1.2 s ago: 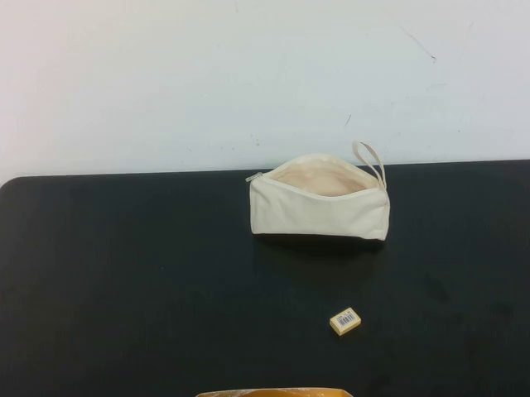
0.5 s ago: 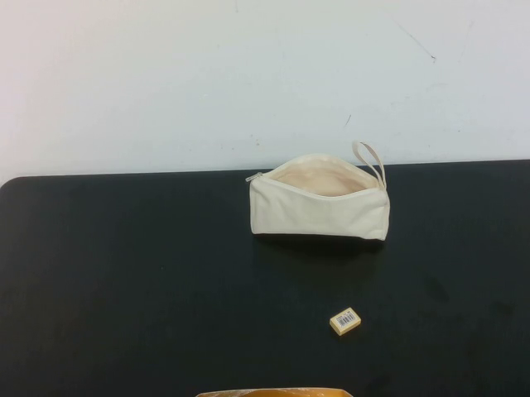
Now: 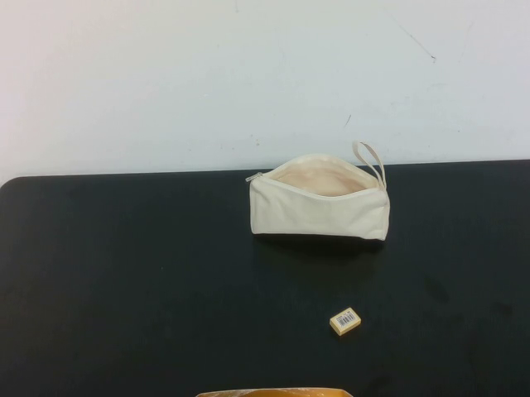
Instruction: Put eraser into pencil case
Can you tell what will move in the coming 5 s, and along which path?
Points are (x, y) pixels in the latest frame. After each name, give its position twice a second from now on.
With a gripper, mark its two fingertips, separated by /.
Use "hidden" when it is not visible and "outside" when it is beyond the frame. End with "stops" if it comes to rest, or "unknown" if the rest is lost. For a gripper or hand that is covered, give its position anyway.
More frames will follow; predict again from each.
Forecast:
robot's right gripper: outside outside outside outside outside outside outside (415, 314)/(419, 310) (335, 332)/(362, 304) (332, 325)/(355, 301) (346, 335)/(360, 320)

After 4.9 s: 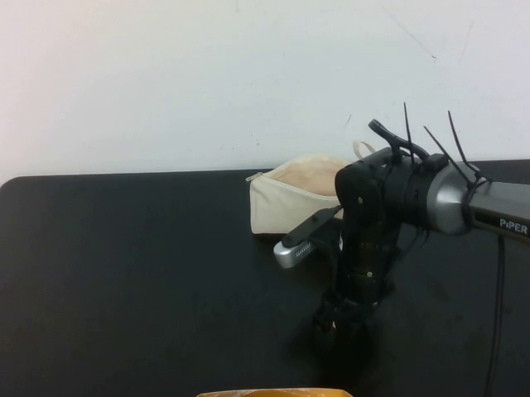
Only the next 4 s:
robot's right gripper: (345, 334)/(359, 319) (334, 290)/(349, 274) (314, 175)/(330, 161) (318, 171)/(338, 156) (424, 99)/(424, 99) outside outside outside outside

